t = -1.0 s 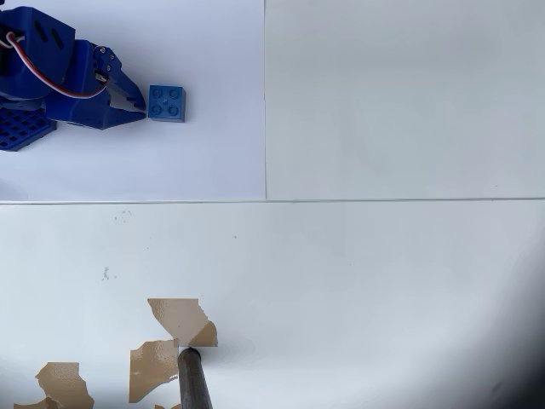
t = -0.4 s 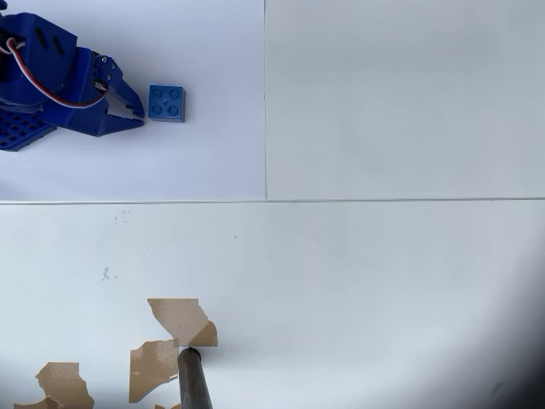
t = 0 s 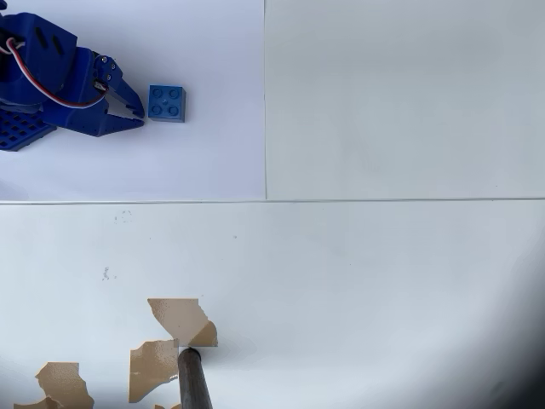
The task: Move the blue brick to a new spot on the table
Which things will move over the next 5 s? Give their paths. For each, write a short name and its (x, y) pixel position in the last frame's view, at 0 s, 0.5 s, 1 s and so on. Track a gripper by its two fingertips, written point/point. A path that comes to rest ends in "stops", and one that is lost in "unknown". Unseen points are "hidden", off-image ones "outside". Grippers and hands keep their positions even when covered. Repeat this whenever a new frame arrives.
blue toy brick: (167, 103) (167, 103) (167, 103) (167, 103) (167, 103) (167, 107) (153, 137) (116, 202) (76, 262) (77, 269) (77, 269)
gripper: (145, 121)/(145, 121) (145, 121)/(145, 121) (145, 123)/(145, 122) (124, 114)/(126, 106) (152, 119)/(161, 72) (165, 124)/(173, 80) (163, 130)/(169, 109) (145, 207)/(162, 192) (68, 261)/(90, 258) (54, 268)/(96, 260) (164, 125)/(165, 123)

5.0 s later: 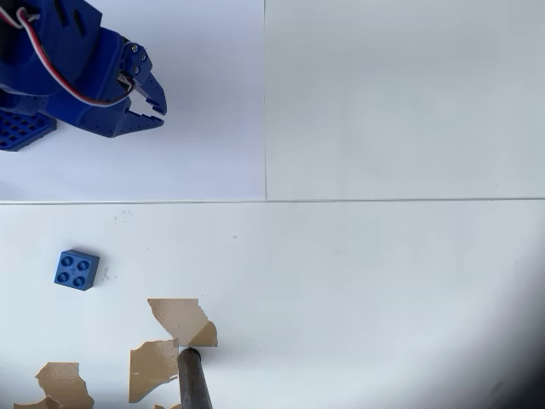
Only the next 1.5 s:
gripper: (164, 125)/(165, 123) (142, 88)/(142, 88) (143, 117)/(143, 117) (147, 111)/(147, 107)

